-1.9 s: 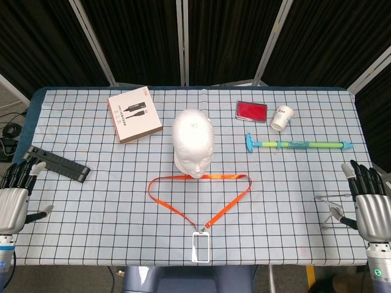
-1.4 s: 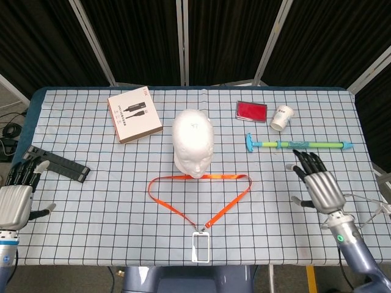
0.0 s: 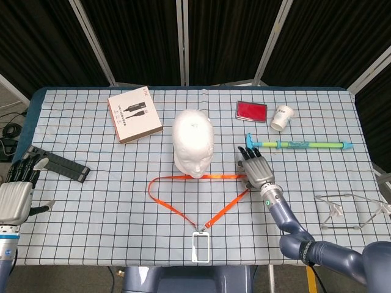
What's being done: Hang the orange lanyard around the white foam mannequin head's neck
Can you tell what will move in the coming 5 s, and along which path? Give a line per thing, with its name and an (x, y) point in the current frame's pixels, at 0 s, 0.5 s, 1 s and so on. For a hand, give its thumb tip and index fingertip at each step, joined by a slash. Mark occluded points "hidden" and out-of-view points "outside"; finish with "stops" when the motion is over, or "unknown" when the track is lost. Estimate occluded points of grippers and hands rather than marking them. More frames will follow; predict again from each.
orange lanyard with badge holder: (200, 211) (201, 211) (201, 211) (202, 212) (202, 211) (202, 211) (202, 212) (201, 214) (197, 213) (192, 198) (192, 175)
left hand: (54, 201)/(48, 159) (55, 202)/(48, 160) (62, 202)/(58, 160) (94, 191)/(96, 163) (135, 177)/(140, 168) (155, 178)/(158, 172) (158, 181)/(160, 176) (157, 181)/(159, 179) (147, 179)/(149, 177) (139, 166)/(141, 163) (139, 148)/(141, 145)
right hand: (244, 179)/(239, 168) (244, 178)/(242, 172) (245, 178)/(243, 174) (244, 178)/(244, 175) (244, 178)/(243, 175) (244, 179)/(243, 176) (245, 180)/(245, 177) (245, 181)/(244, 179) (241, 182)/(240, 179) (239, 172)/(237, 168) (243, 152)/(242, 149)

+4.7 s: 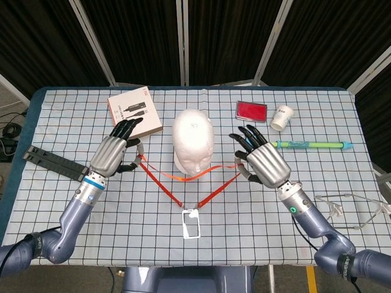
orange lanyard with badge holder: (190, 190) (193, 166) (196, 150) (197, 143) (199, 142) (202, 149) (203, 152) stops
left hand: (139, 157)/(141, 154) (138, 141)/(140, 138) (140, 125)/(142, 122) (145, 117)/(147, 114) (150, 122)/(151, 89) (146, 129)/(147, 85) (118, 136)/(118, 91) (75, 169)/(70, 127) (65, 186)/(60, 144) stops
right hand: (238, 165)/(236, 162) (246, 144)/(245, 141) (252, 125)/(251, 122) (250, 112)/(250, 108) (248, 111)/(252, 77) (261, 116)/(265, 71) (281, 129)/(280, 91) (287, 159)/(275, 138) (254, 192)/(235, 178) (222, 202)/(204, 189) (215, 203)/(199, 190)

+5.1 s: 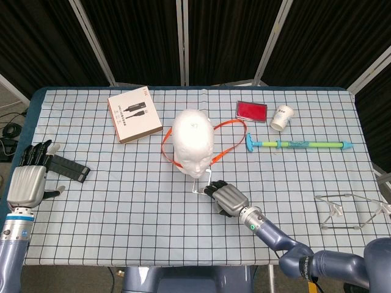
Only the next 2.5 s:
orange lanyard with badge holder: (203, 152) (203, 153) (202, 162) (203, 172) stops
right hand: (215, 203)/(199, 190) (213, 208)/(198, 197) (214, 220)/(197, 210) (219, 236)/(199, 227) (232, 237)/(208, 227) (264, 213)/(239, 192)

